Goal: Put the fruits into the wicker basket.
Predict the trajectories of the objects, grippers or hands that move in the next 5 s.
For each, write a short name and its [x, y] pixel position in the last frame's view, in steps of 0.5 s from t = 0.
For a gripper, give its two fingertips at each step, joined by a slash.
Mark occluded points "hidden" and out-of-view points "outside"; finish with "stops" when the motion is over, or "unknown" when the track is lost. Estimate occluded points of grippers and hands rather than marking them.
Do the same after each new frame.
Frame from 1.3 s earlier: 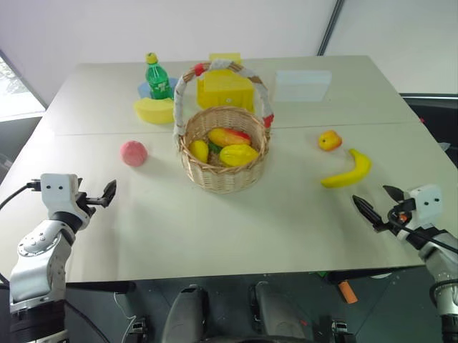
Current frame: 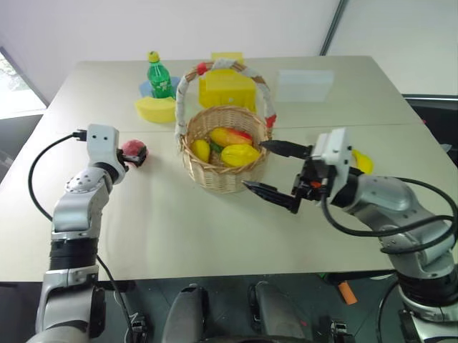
pink peach: [134, 154] [136, 152] [140, 144] [186, 155] [214, 163] [213, 164] [213, 164] [213, 164] hidden hidden hidden
yellow-red apple: hidden [330, 141] [330, 141] [330, 141] [330, 141] [331, 140] [312, 143] [244, 146] [230, 145] [217, 143] [212, 142]
yellow banana: [352, 172] [352, 172] [352, 172] [352, 172] [352, 172] [352, 172] [352, 172] [352, 172] [352, 172] [352, 172] [333, 170]
left gripper: [120, 148]/[146, 146] [129, 146]/[150, 147] [130, 131]/[157, 142] [192, 126]/[216, 145] [227, 132]/[249, 156] [222, 146]/[243, 172] [206, 147]/[228, 171] [174, 147]/[195, 169] [206, 151]/[226, 178] [238, 154]/[256, 186] [239, 155]/[257, 187]
right gripper: [259, 144]/[242, 182] [244, 146]/[228, 185] [254, 139]/[235, 177] [312, 136]/[286, 160] [343, 132]/[317, 144] [336, 130]/[320, 138] [314, 133]/[301, 148] [248, 133]/[232, 159] [293, 147]/[281, 175] [338, 161]/[330, 192] [339, 159]/[333, 189]

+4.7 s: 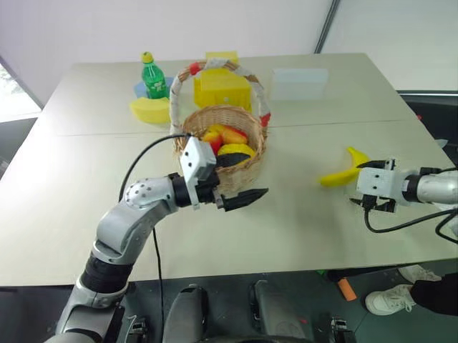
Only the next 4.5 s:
pink peach: hidden hidden hidden hidden [213, 164] [214, 163] [215, 158] [271, 132] [348, 116] hidden
yellow-red apple: [211, 142] [213, 142] [215, 142] [216, 142] [214, 142] [215, 142] [217, 138] [277, 116] [361, 112] [364, 117]
yellow banana: [352, 172] [315, 168] [268, 163] [221, 151] [219, 140] [220, 142] [223, 139] [285, 116] [372, 112] [374, 119]
wicker basket with handle: [224, 139] [224, 139] [224, 139] [224, 139] [224, 139] [225, 139] [228, 135] [289, 112] [376, 110] [379, 115]
left gripper: [251, 156]/[268, 189] [225, 154]/[244, 184] [191, 151]/[211, 177] [171, 149]/[193, 172] [181, 148]/[204, 171] [189, 150]/[212, 172] [196, 153]/[219, 175] [203, 154]/[226, 175] [202, 149]/[225, 168] [193, 149]/[216, 166]
right gripper: [356, 166]/[349, 199] [321, 158]/[316, 187] [278, 157]/[274, 181] [234, 145]/[229, 168] [236, 122]/[227, 149] [277, 117]/[261, 138] [276, 117]/[265, 125] [337, 102]/[331, 106] [418, 110]/[412, 113] [417, 116]/[409, 116]

